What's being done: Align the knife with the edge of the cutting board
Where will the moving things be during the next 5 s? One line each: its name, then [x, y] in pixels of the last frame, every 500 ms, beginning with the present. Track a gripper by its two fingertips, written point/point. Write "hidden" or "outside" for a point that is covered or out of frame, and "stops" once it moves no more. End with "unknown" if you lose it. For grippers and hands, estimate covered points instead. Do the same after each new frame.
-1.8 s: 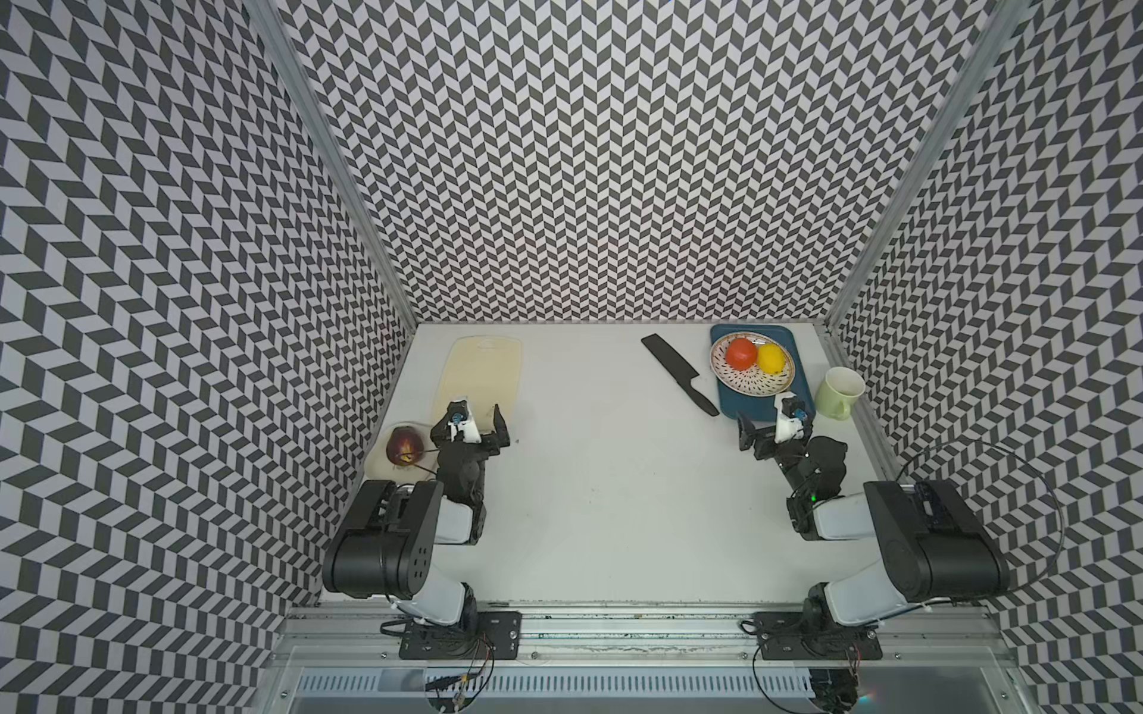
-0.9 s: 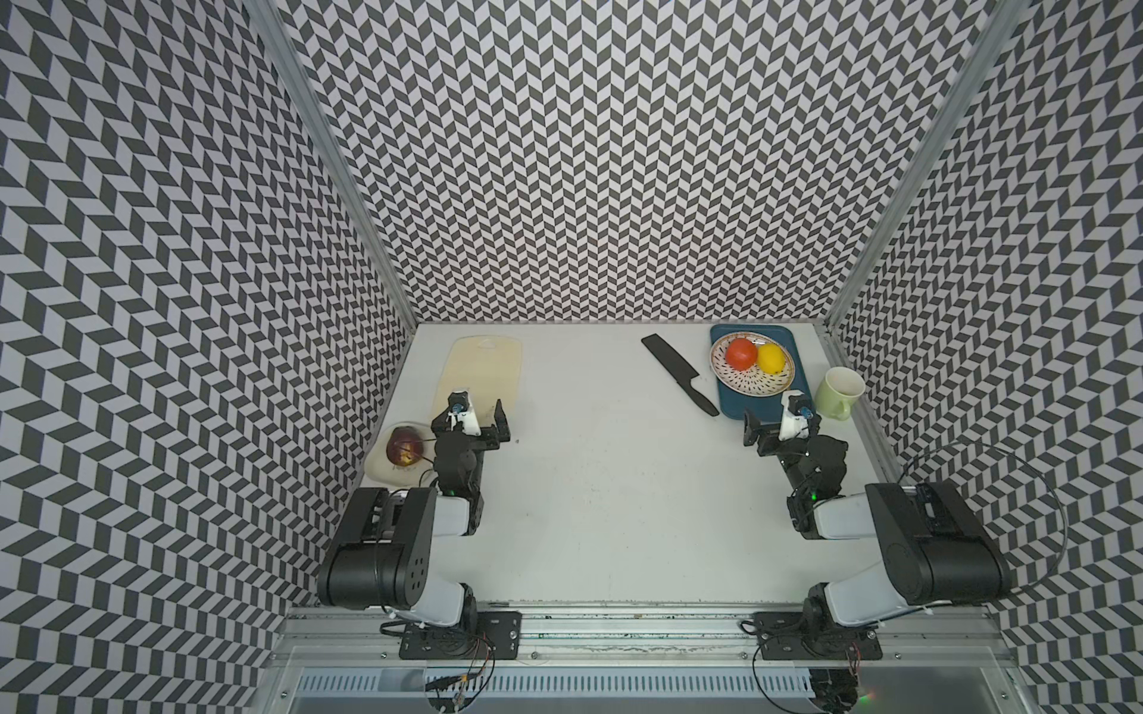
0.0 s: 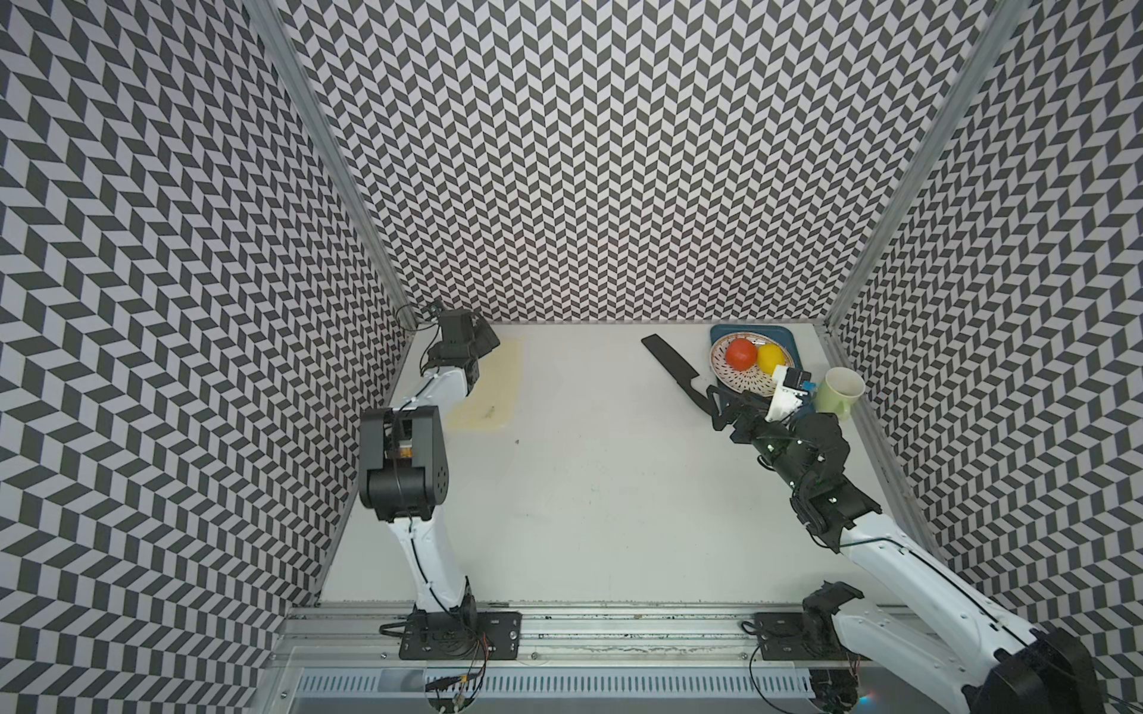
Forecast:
cream cutting board: [479, 382] [479, 382] [483, 383] [504, 379] [552, 386] [564, 402] [566, 416] [566, 416] [566, 416] [568, 418] [575, 446]
robot's left gripper: [449, 348]/[484, 328] [479, 339]/[510, 322] [493, 342]/[523, 326] [531, 348]/[562, 336] [600, 391]/[634, 383] [599, 454]/[637, 450] [521, 435]/[554, 414] [521, 398]/[555, 376] [537, 363]/[569, 345] [558, 370]/[590, 355] [591, 396]/[625, 384]
robot's right gripper: [710, 387]/[743, 392] [683, 408]/[716, 412] [684, 407]/[716, 412] [690, 405]/[723, 411] [703, 397]/[737, 406] [708, 396]/[741, 406] [703, 400]/[737, 410] [692, 405]/[725, 412] [659, 418]/[691, 419] stops

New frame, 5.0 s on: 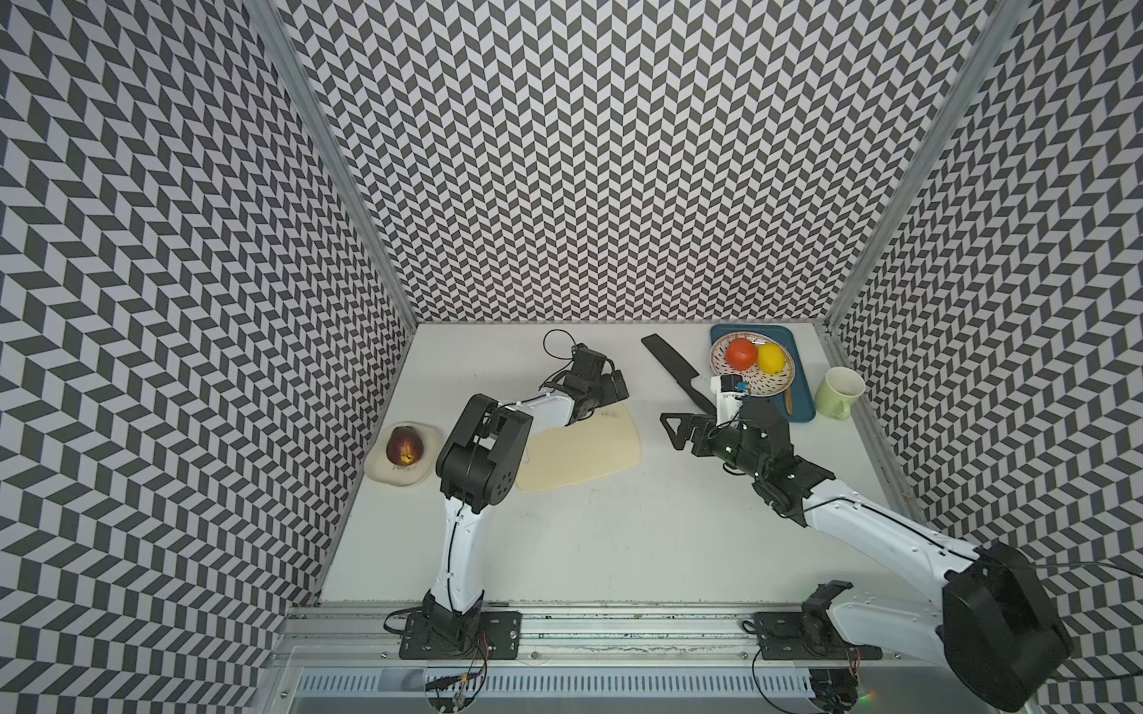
cream cutting board: [575, 446] [573, 452] [573, 452] [578, 449] [593, 451] [602, 453] [602, 453] [602, 453] [612, 455] stops
robot's left gripper: [591, 396]/[625, 384] [521, 424]/[554, 400] [491, 462]/[523, 434] [510, 450]/[542, 426] [536, 445]/[570, 424] [535, 446]/[569, 425] [535, 446]/[569, 425] [534, 444]/[568, 424] [545, 447]/[580, 428] [547, 445]/[582, 426] [532, 431]/[568, 412]
robot's right gripper: [661, 417]/[693, 419] [636, 438]/[669, 436] [606, 441]/[641, 437] [608, 446]/[641, 443] [632, 457]/[667, 457] [631, 458]/[666, 458] [631, 458]/[666, 458] [634, 448]/[670, 448] [645, 452]/[682, 455] [650, 449]/[687, 452] [668, 380]/[698, 384]

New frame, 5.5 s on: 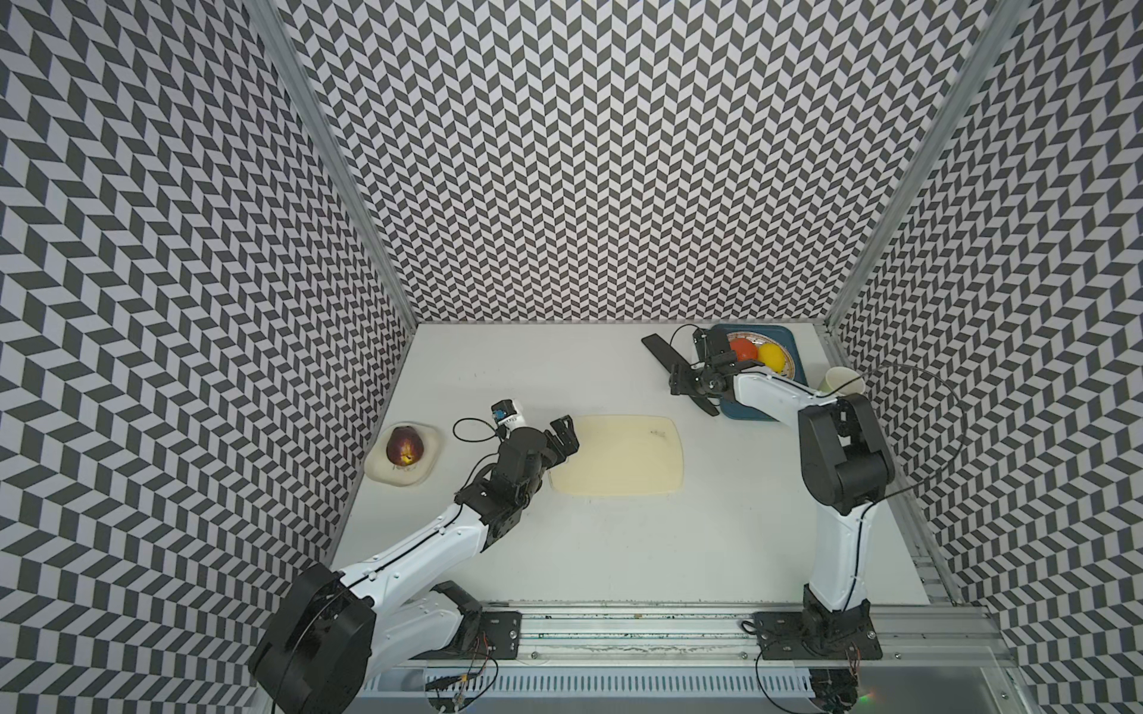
black knife: [679, 371] [677, 375] [684, 389] [697, 419] [700, 436] stops
robot's left gripper: [533, 437]/[570, 418] [535, 438]/[572, 420] [537, 439]/[574, 421] [538, 437]/[574, 419] [539, 434]/[574, 416] [538, 436]/[574, 417] [551, 430]/[590, 419] [584, 437]/[624, 439] stops
robot's right gripper: [672, 380]/[699, 382] [673, 386]/[694, 386] [675, 406]/[687, 405] [691, 443]/[702, 443] [684, 464]/[701, 465] [683, 443]/[703, 443] [689, 447]/[708, 446] stops

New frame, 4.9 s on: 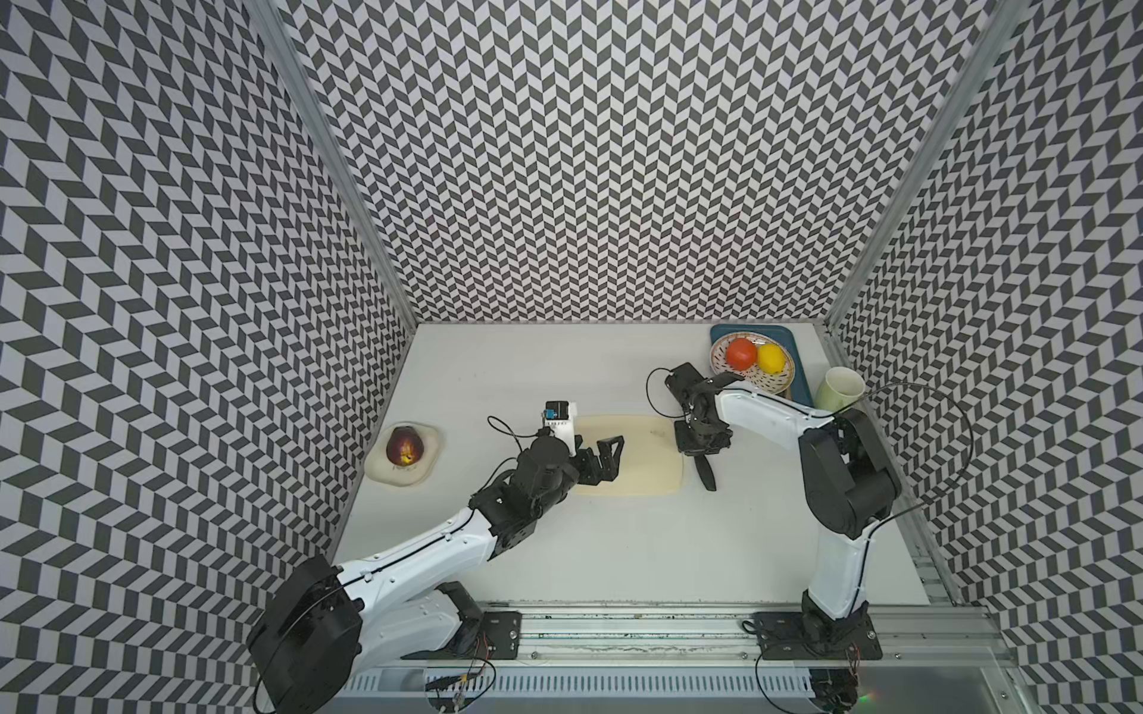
black knife: [695, 432] [682, 439] [670, 454] [657, 469] stops
robot's left gripper: [582, 438]/[622, 439] [574, 437]/[616, 436] [552, 432]/[594, 425] stops
robot's right gripper: [692, 452]/[702, 451] [675, 457]/[686, 456] [660, 481]/[671, 482] [649, 492]/[659, 493] [648, 496]/[659, 496] [651, 496]/[662, 496] [650, 496]/[662, 497] [641, 491]/[668, 494] [638, 487]/[682, 490] [629, 518]/[671, 515] [623, 522]/[664, 519]

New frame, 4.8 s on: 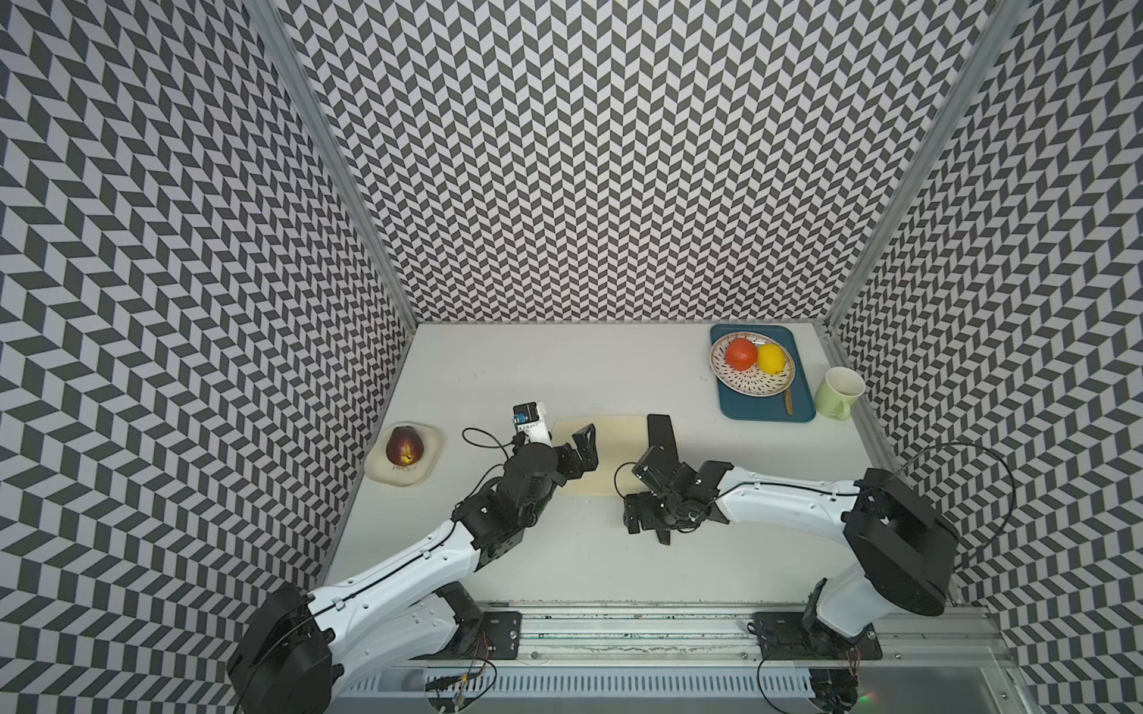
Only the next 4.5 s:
robot's left gripper: [551, 434]/[593, 427] [551, 434]/[593, 427] [546, 433]/[589, 425] [521, 436]/[563, 419] [490, 413]/[531, 389] [454, 400]/[495, 383] [449, 400]/[491, 383] [443, 401]/[487, 386] [451, 418]/[495, 410] [450, 416]/[495, 408]
robot's right gripper: [625, 521]/[667, 518] [620, 522]/[662, 518] [636, 495]/[681, 493] [720, 410]/[768, 420] [769, 387]/[816, 401] [772, 385]/[817, 395] [751, 404]/[797, 405] stops

